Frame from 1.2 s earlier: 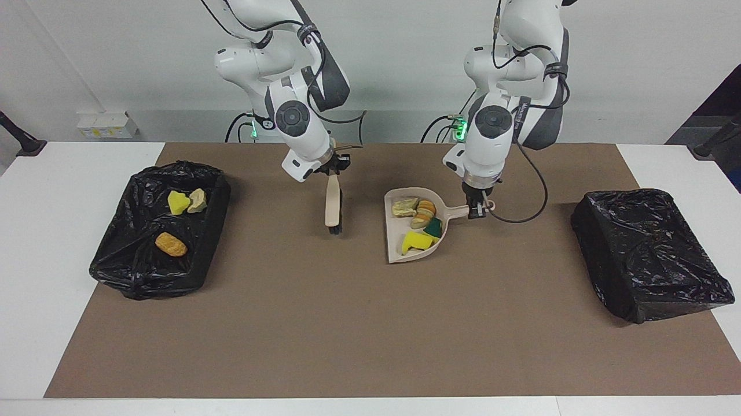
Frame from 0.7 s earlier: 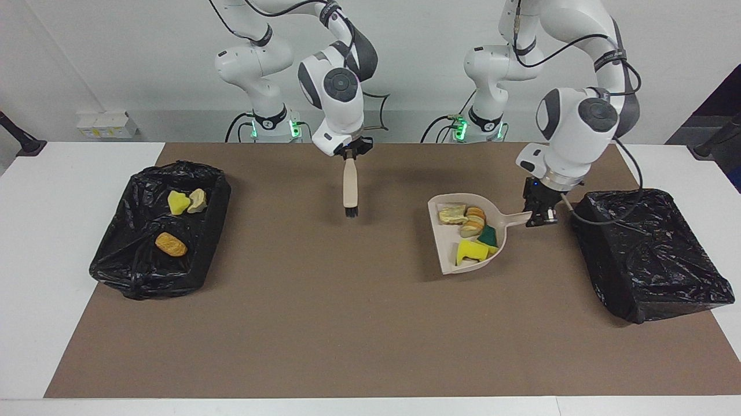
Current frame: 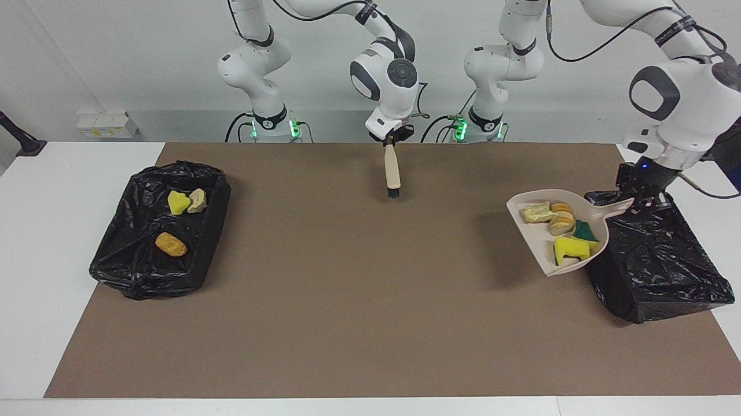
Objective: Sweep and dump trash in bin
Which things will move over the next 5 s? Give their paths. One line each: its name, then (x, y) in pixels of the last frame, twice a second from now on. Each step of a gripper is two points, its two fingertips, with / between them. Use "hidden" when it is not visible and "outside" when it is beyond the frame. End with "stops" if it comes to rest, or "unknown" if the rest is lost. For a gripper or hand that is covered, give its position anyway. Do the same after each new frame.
beige dustpan: (559, 230) (640, 219) (682, 231) (697, 234) (712, 224) (712, 210) (657, 217) (569, 250) (487, 268) (416, 262) (388, 253)
pale yellowish food scrap: (537, 213) (611, 203) (651, 215) (643, 222) (644, 221) (646, 222) hidden (647, 223) stops
striped bread roll: (562, 218) (638, 206) (680, 218) (671, 226) (667, 229) (666, 233) stops
green and yellow sponge piece: (584, 232) (667, 218) (711, 229) (694, 241) (684, 247) (675, 250) stops
yellow sponge piece: (572, 248) (656, 236) (699, 249) (670, 259) (665, 266) stops
robot's left gripper: (621, 205)/(629, 215) (699, 184)/(710, 193) outside outside outside outside (733, 174)/outside (616, 204)/(627, 213) (506, 211)/(518, 216) (413, 210)/(425, 212) (386, 202)/(396, 203)
robot's right gripper: (385, 145)/(393, 145) (385, 150)/(393, 150) (389, 153)/(396, 152) (391, 150)/(399, 150) (379, 156)/(408, 154) (326, 184)/(359, 178) (269, 203)/(303, 198) (204, 199)/(243, 199) (152, 175)/(192, 179) (139, 166)/(178, 172) (137, 163)/(175, 169)

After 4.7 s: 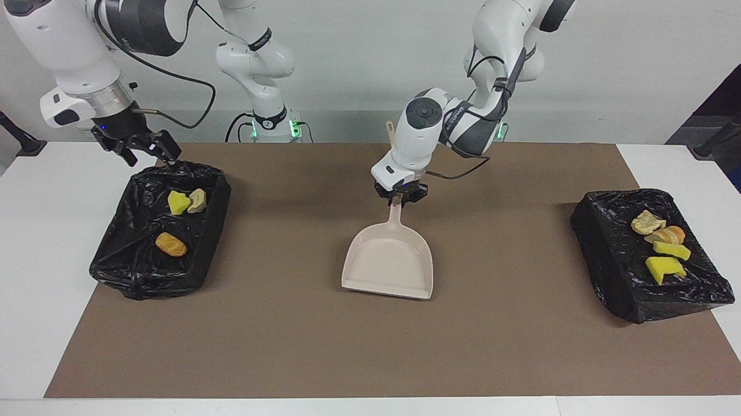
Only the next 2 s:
robot's left gripper: (392, 205)/(403, 207) (383, 200)/(397, 201) (402, 199)/(433, 199) (510, 180)/(548, 184) (562, 139)/(604, 144)
robot's right gripper: (135, 164)/(174, 170) (140, 163)/(178, 168) (163, 163)/(203, 166) (172, 163)/(212, 165) (173, 162)/(213, 164)

